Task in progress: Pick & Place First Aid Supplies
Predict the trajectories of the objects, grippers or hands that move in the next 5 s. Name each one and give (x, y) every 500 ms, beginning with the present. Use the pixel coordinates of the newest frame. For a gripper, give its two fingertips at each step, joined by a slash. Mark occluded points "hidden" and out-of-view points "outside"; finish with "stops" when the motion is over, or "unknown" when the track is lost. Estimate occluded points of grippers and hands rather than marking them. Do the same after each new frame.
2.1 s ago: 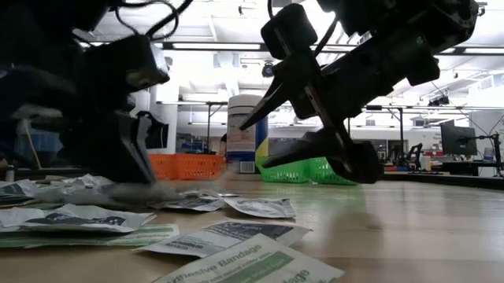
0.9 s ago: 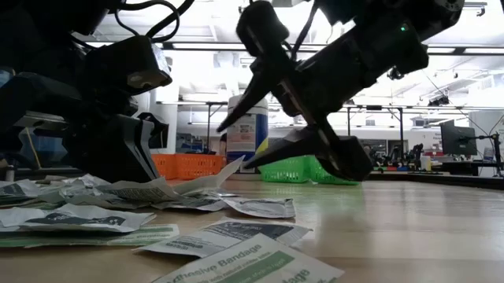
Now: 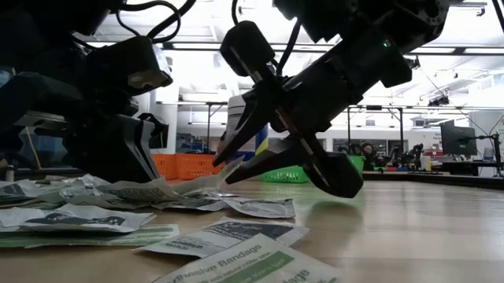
white first aid packet: (206, 179) (198, 186) (191, 171) (254, 137) (317, 104) (340, 128) (339, 153) (339, 158) hidden hidden hidden
white packet with dark print: (139, 191) (139, 191) (130, 189) stops
robot's left gripper: (156, 191)/(156, 191) (156, 191)/(156, 191) (166, 137)/(145, 137) (167, 42)/(158, 37) (171, 28)/(168, 22) (188, 28)/(188, 21) (189, 33)/(190, 26) (188, 34)/(190, 28) (188, 35)/(190, 28) (188, 35)/(188, 28) (179, 24)/(172, 14)
robot's right gripper: (215, 163)/(225, 177) (219, 170)/(220, 170) (219, 155)/(219, 155) (250, 83)/(250, 83) (328, 84)/(328, 84) (343, 120)/(343, 120) (336, 148)/(336, 148) (335, 148)/(337, 151) (338, 128)/(342, 135) (339, 93)/(342, 102) (329, 62)/(323, 73)

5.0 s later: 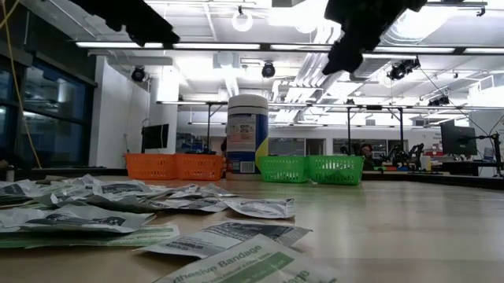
flat white packet: (262, 200) (262, 200) (262, 200) (262, 200) (265, 200) (268, 200) (268, 199) (265, 197) (321, 173) (353, 135) (351, 129)
robot's left gripper: (179, 24)/(172, 14) (146, 10)/outside (136, 7)/outside (134, 8)/outside (133, 8)/outside (133, 8)/outside (133, 7)/outside (133, 7)/outside (134, 6)/outside (135, 4)/outside (140, 0)/outside
robot's right gripper: (329, 62)/(323, 73) (289, 84)/(286, 94) (262, 158)/(264, 161) (251, 184)/(257, 182) (289, 223)/(293, 213) (302, 235)/(304, 225) (308, 235)/(309, 231) (312, 235)/(312, 234) (353, 186)/(353, 186) (376, 117)/(376, 117) (360, 126)/(360, 126)

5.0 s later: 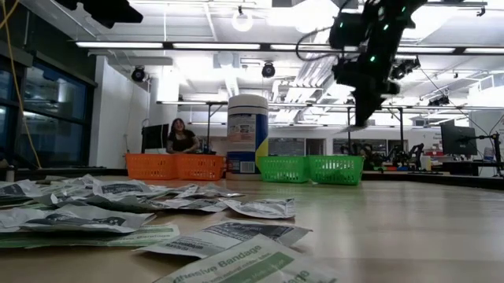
flat white packet: (351, 129) (346, 151) (345, 155) hidden hidden hidden hidden hidden hidden hidden hidden
robot's left gripper: (140, 0)/outside (143, 3)/outside (147, 8)/outside (147, 7)/outside outside outside (134, 7)/outside (132, 8)/outside (134, 13)/(127, 1) (135, 14)/(129, 3) (134, 16)/(127, 6)
robot's right gripper: (360, 126)/(360, 126) (350, 152)/(350, 152) (351, 152)/(351, 152) (348, 152)/(349, 152) (349, 128)/(357, 133) (334, 102)/(341, 109) (293, 96)/(299, 106) (251, 152)/(254, 156) (226, 151)/(231, 154) (207, 164)/(214, 165) (197, 178)/(200, 177)

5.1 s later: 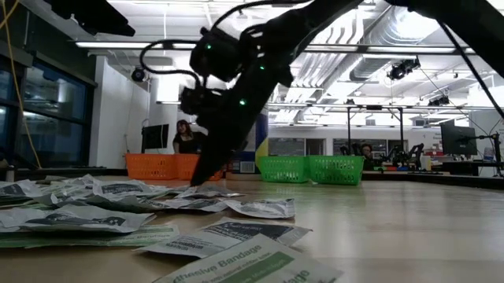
small sachet: hidden hidden (218, 186) (229, 173) (218, 100) (208, 20) (206, 7) (214, 12) (215, 15) (214, 22) (213, 73)
robot's left gripper: (133, 17)/(127, 7) (131, 19)/(123, 9) (130, 20)/(123, 9) (130, 20)/(122, 9) (152, 6)/outside outside outside outside outside outside (210, 53)/(210, 53)
robot's right gripper: (196, 185)/(200, 183) (233, 219)/(235, 213) (231, 218)/(232, 217) (231, 172)/(231, 172) (222, 92)/(222, 92) (211, 20)/(211, 20) (214, 7)/(214, 7) (212, 6)/(212, 6) (212, 6)/(212, 6) (222, 0)/(228, 2) (286, 25)/(291, 27)

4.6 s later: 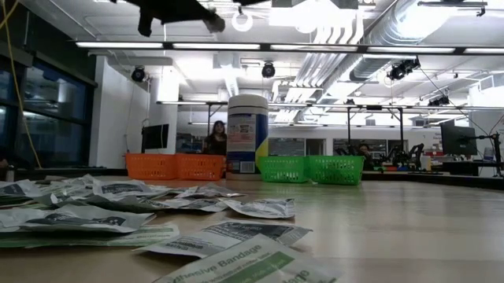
small sachet: (214, 24) (210, 82) (201, 121) (207, 141) hidden hidden hidden hidden hidden hidden hidden
robot's left gripper: (209, 2)/(209, 2) (207, 64)/(207, 64) (201, 105)/(201, 105) (206, 130)/(206, 130) (202, 142)/(202, 142) (202, 139)/(207, 131) (197, 93)/(200, 87) (154, 105)/(157, 101) (135, 126)/(140, 119) (86, 155)/(94, 148) (84, 161)/(93, 156)
robot's right gripper: (234, 0)/(242, 3) (294, 30)/(299, 32) (313, 55)/(320, 55) (321, 64)/(329, 63) (323, 65)/(332, 65) (321, 65)/(329, 65) (311, 60)/(315, 63) (308, 56)/(310, 60) stops

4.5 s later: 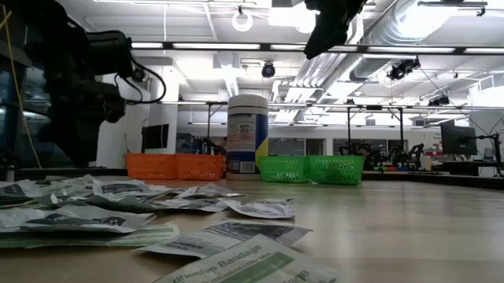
small square white wipe packet: (80, 182) (80, 182) (80, 182) (80, 182) (82, 182) (97, 175) (163, 133) (210, 92) (221, 63) (222, 57) (223, 57)
robot's left gripper: (86, 155)/(94, 148) (84, 161)/(93, 156) (88, 170)/(97, 165) (89, 169)/(98, 163) (91, 167)/(95, 164) (96, 165)/(96, 165) (160, 127)/(160, 127) (199, 75)/(199, 75) (209, 46)/(209, 46) (210, 40)/(210, 40) (211, 39)/(211, 39)
robot's right gripper: (306, 54)/(308, 59) (305, 54)/(308, 58) (306, 54)/(308, 59) (306, 54)/(308, 59) (306, 54)/(308, 59) (310, 58)/(312, 62) (290, 78)/(291, 86) (265, 53)/(265, 64) (253, 42)/(255, 54) (233, 44)/(235, 56) (222, 50)/(225, 62)

